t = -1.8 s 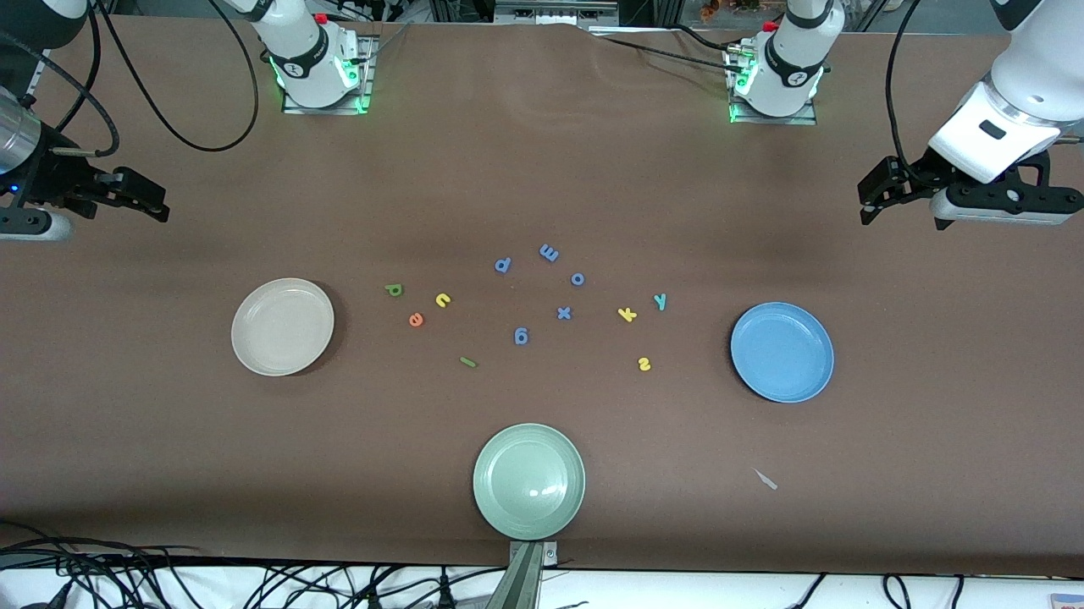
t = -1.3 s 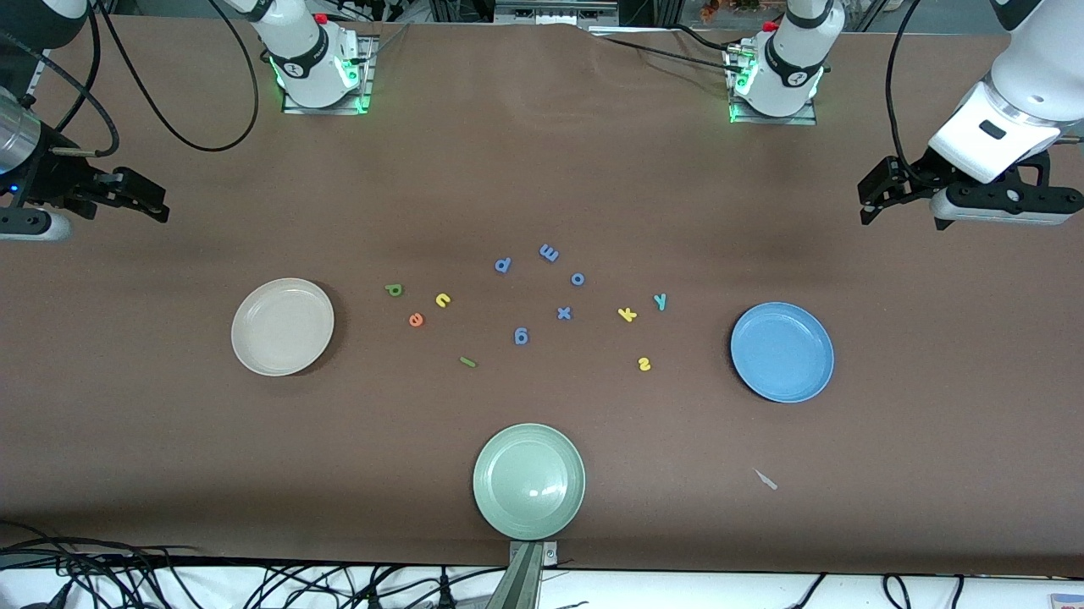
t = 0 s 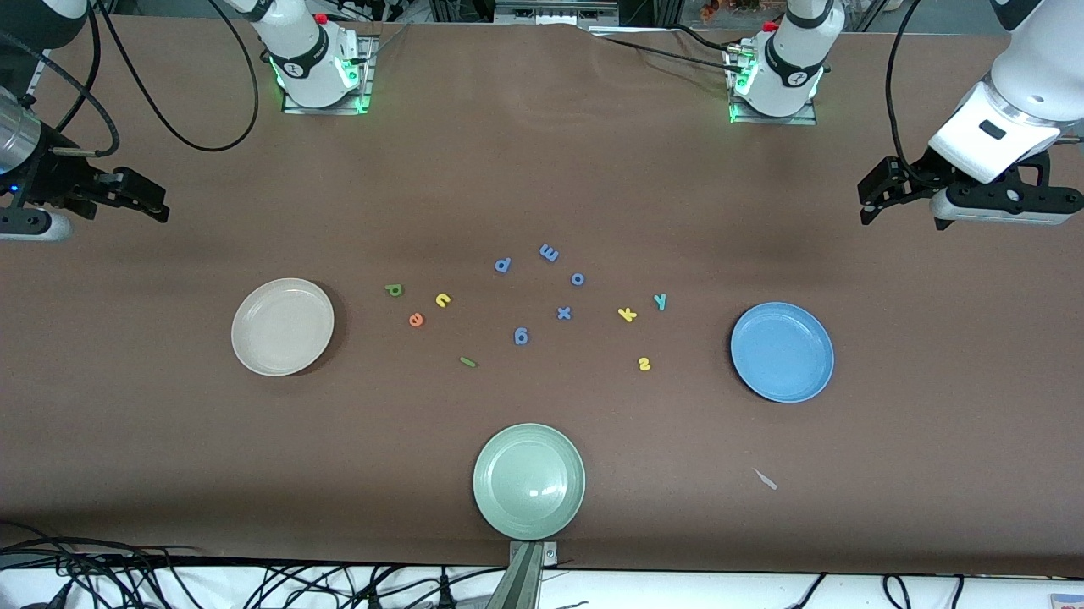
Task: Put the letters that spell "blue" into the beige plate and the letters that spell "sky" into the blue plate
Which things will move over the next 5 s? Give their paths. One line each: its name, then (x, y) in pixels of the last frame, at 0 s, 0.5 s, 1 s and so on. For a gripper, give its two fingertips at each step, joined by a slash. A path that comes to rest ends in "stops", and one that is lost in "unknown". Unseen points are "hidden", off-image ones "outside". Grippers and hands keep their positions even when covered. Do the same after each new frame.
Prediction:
robot's right gripper: (101, 214)/(165, 217) (101, 214)/(165, 217) (101, 214)/(165, 217) (101, 214)/(165, 217) (101, 214)/(166, 217) (101, 214)/(166, 217) (101, 214)/(166, 217) (102, 214)/(166, 217) (106, 216)/(170, 218) (178, 252)/(237, 250) (288, 311)/(341, 311)

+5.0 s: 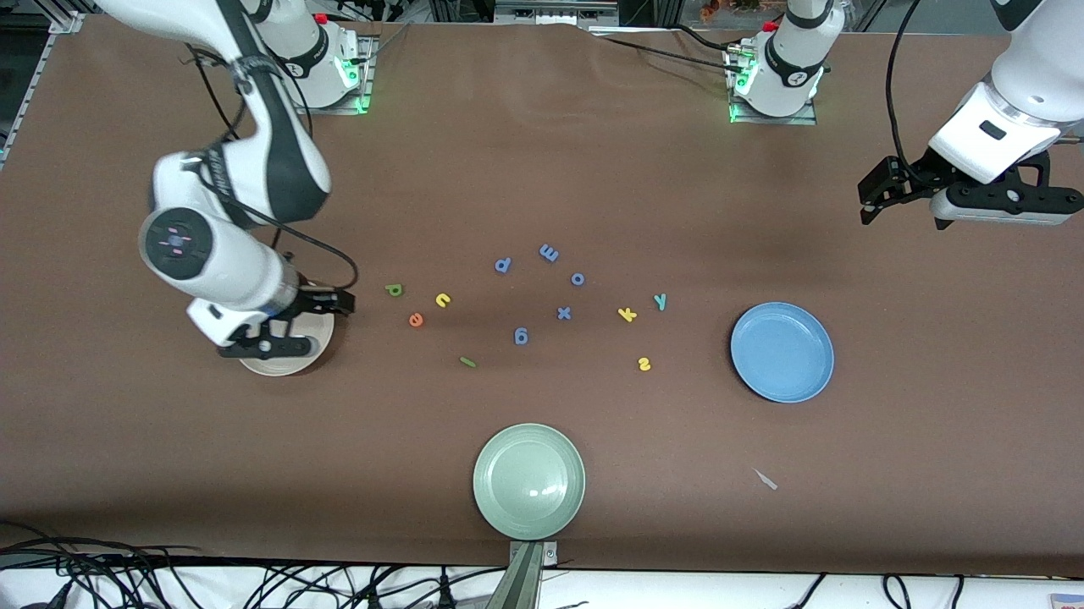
orange letter e: (417, 320) hidden hidden (417, 320) hidden hidden hidden hidden hidden (298, 325) (298, 325)
robot's left gripper: (865, 218)/(933, 223) (866, 218)/(933, 223) (866, 218)/(933, 223) (864, 219)/(933, 224) (785, 251)/(844, 262) (697, 331)/(750, 337) (627, 353)/(672, 347) (625, 361)/(661, 356) (627, 364)/(657, 360) (641, 364)/(651, 363) (746, 355)/(758, 356)
robot's right gripper: (290, 312)/(342, 311) (373, 323)/(420, 331) (397, 321)/(440, 331) (396, 311)/(437, 322) (401, 313)/(435, 323) (408, 319)/(425, 324) (411, 322)/(423, 325) (360, 325)/(374, 326) (298, 324)/(312, 322) (295, 321)/(332, 318) (374, 305)/(418, 310)

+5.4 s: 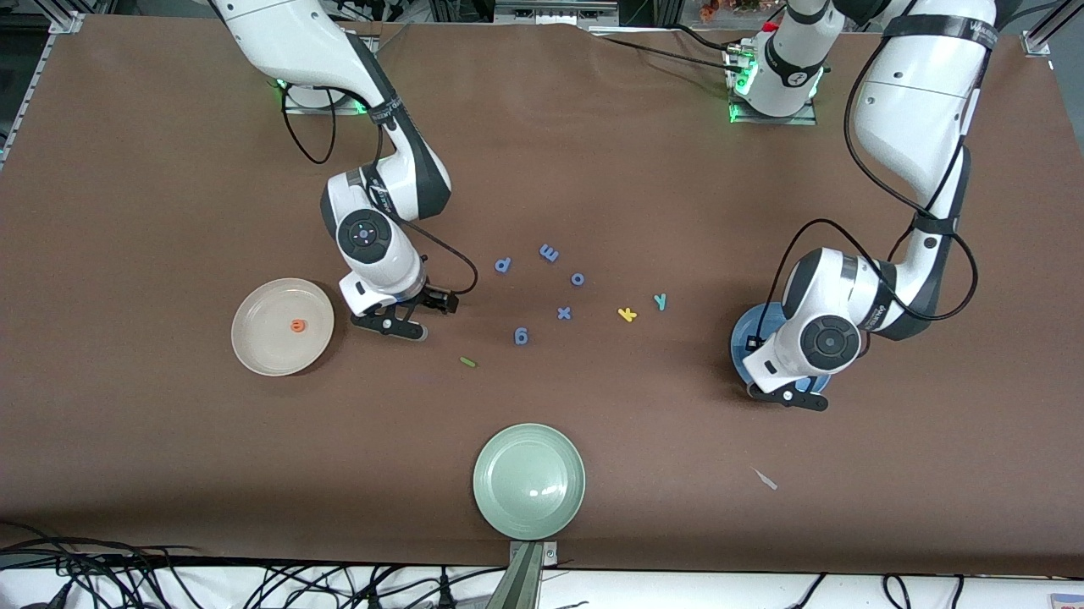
yellow letter k: (627, 313) (627, 313) hidden hidden hidden hidden hidden hidden hidden (754, 340) (754, 340)
robot's left gripper: (769, 349)/(781, 352) (728, 329)/(774, 336) (640, 313)/(685, 299) (603, 321)/(637, 295) (606, 323)/(637, 297) (614, 318)/(626, 308) (629, 316)/(639, 310) (723, 333)/(735, 330) (741, 334)/(766, 330) (676, 309)/(722, 309) (643, 299)/(685, 302)
robot's right gripper: (403, 299)/(445, 310) (426, 293)/(463, 311) (427, 290)/(461, 310) (435, 295)/(455, 307) (440, 298)/(451, 304) (388, 301)/(401, 305) (308, 312)/(321, 313) (290, 313)/(323, 319) (332, 299)/(371, 320) (366, 284)/(398, 312) (377, 270)/(404, 297)

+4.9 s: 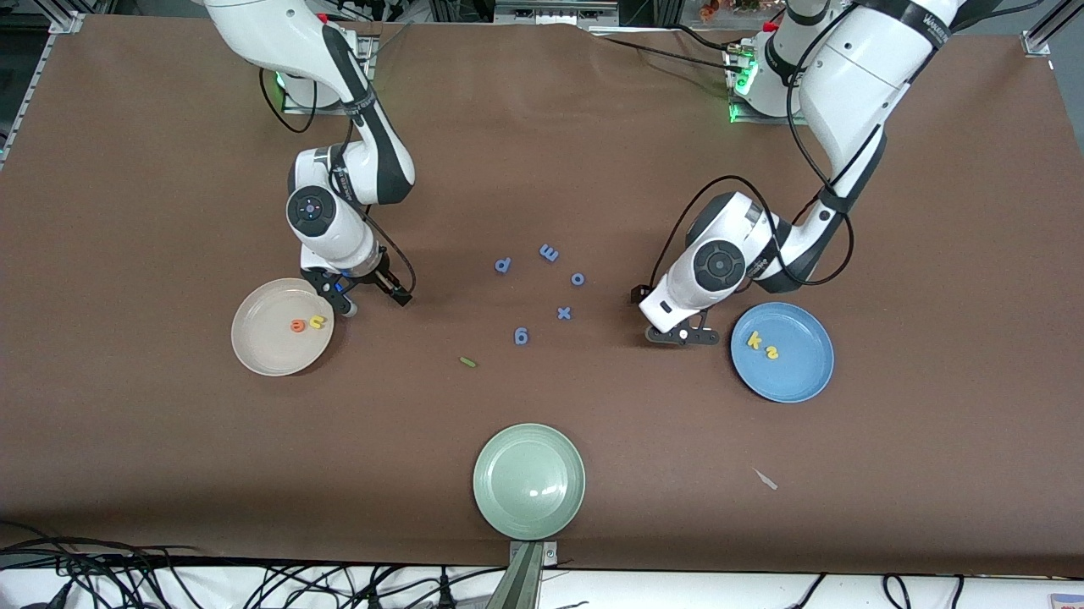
robot's left gripper: (643, 301)/(685, 304) (639, 296)/(678, 299) (654, 300)/(666, 300) (683, 307)/(695, 308) (784, 328)/(796, 332) (776, 332)/(809, 343) (789, 301)/(844, 316) (860, 241)/(930, 252) (859, 224)/(928, 228) (872, 225)/(940, 229) (871, 226)/(940, 229)
robot's right gripper: (377, 270)/(405, 298) (382, 273)/(405, 296) (388, 278)/(403, 293) (392, 283)/(400, 291) (396, 284)/(405, 291) (322, 296)/(333, 301) (293, 297)/(320, 306) (315, 312)/(363, 321) (389, 327)/(436, 323) (429, 359)/(470, 338) (444, 369)/(482, 345)

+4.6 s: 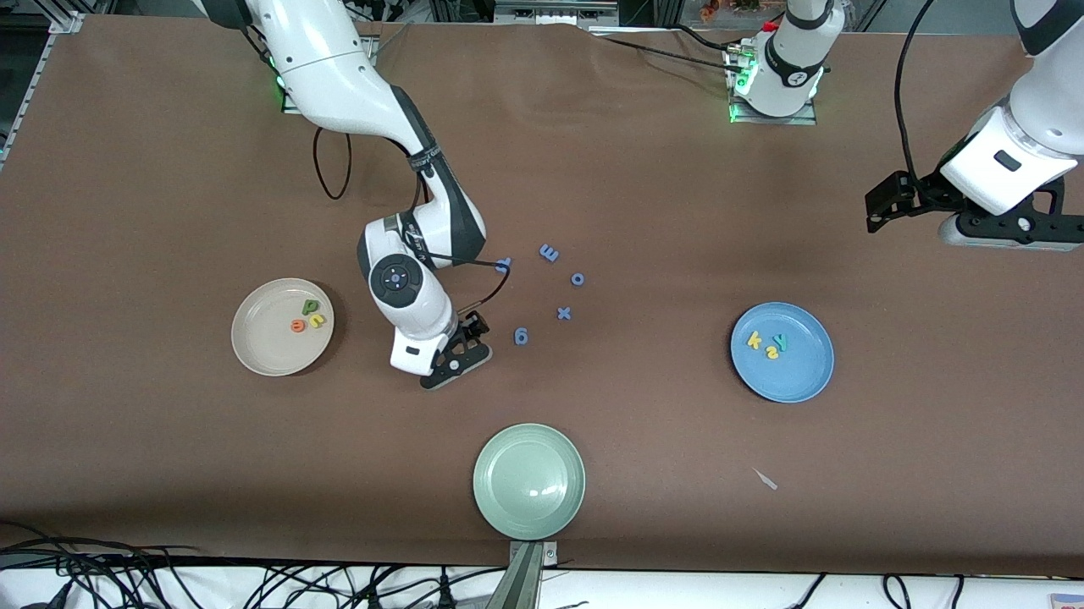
robot's right gripper: (436, 363)/(476, 341) (444, 371)/(479, 348) (457, 373)/(479, 358) (460, 370)/(475, 360) (464, 365)/(468, 362) (399, 344)/(403, 342) (324, 322)/(329, 320) (290, 323)/(311, 319) (290, 320)/(340, 315) (307, 290)/(363, 286) (242, 253)/(302, 251)

